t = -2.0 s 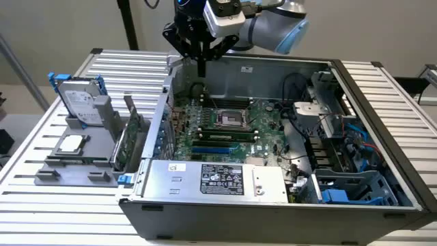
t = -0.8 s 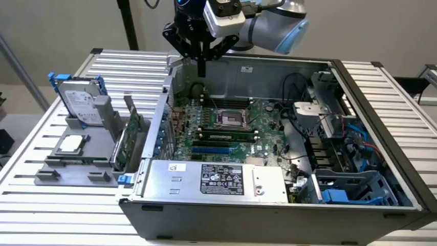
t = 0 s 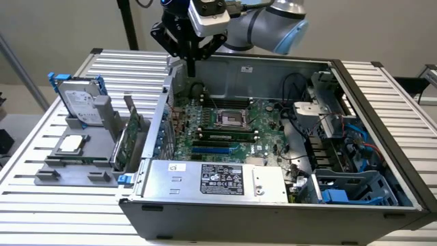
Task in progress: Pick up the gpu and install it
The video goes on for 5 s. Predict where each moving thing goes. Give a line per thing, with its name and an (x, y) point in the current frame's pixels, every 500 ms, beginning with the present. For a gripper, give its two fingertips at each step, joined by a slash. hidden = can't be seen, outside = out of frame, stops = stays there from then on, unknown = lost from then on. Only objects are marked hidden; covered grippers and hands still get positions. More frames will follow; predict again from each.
gripper: (190, 74)/(190, 74) (179, 74)/(178, 74) (165, 74)/(164, 74) (153, 75)/(153, 75) (142, 75)/(141, 75) (130, 76)/(130, 76) (119, 76)/(118, 76) (109, 81)/(108, 81) (105, 88)/(104, 88) stops

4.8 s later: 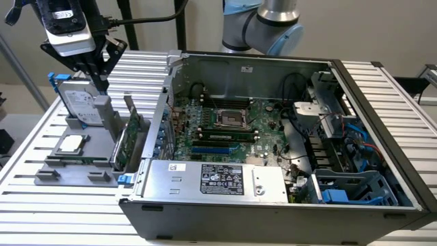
gripper: (104, 89)/(104, 89) (104, 89)/(104, 89) (104, 89)/(104, 89) (111, 89)/(98, 88) (115, 89)/(93, 87) (116, 92)/(93, 90) (118, 96)/(95, 94) (119, 99)/(96, 98) (120, 103)/(98, 101) (121, 106)/(99, 105) (122, 110)/(101, 108)

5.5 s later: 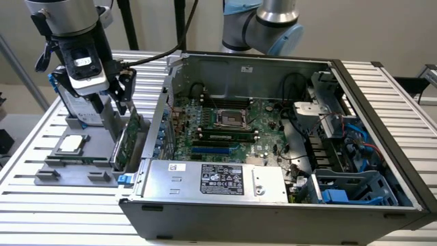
gripper: (123, 113)/(102, 111) (124, 116)/(103, 115) (126, 119)/(105, 118) (127, 122)/(106, 121) (126, 124)/(106, 123) (127, 127)/(107, 126) (128, 129)/(109, 129) (129, 132)/(110, 131) (131, 135)/(112, 134) (132, 137)/(113, 136) (133, 137)/(114, 137)

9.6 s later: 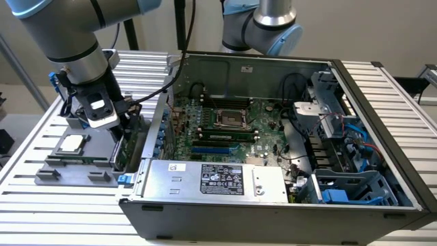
green graphics card: (126, 140) (125, 139) (124, 135) (122, 129) (120, 123) (118, 116) (116, 109) (120, 103) (124, 96) (129, 89) (134, 83)
gripper: (128, 137)/(121, 137) (128, 137)/(121, 137) (127, 134)/(120, 133) (124, 127)/(117, 127) (122, 120)/(114, 120) (119, 112)/(111, 112) (119, 104)/(111, 104) (121, 95)/(112, 95) (123, 86)/(114, 86) (127, 76)/(117, 76) (135, 67)/(125, 68)

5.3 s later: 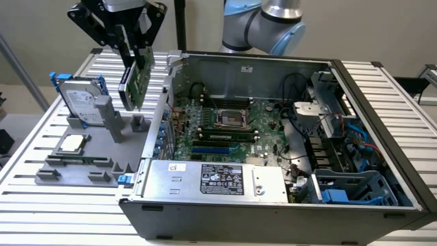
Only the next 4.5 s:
green graphics card: (137, 79) (148, 79) (159, 80) (170, 81) (183, 82) (196, 84) (210, 87) (223, 90) (236, 93) (248, 98)
gripper: (141, 66)/(131, 66) (152, 66)/(142, 66) (165, 67)/(154, 67) (177, 67)/(167, 67) (189, 68)/(179, 68) (202, 69)/(192, 69) (215, 72)/(205, 72) (228, 75)/(218, 75) (240, 79)/(231, 79) (251, 83)/(242, 83)

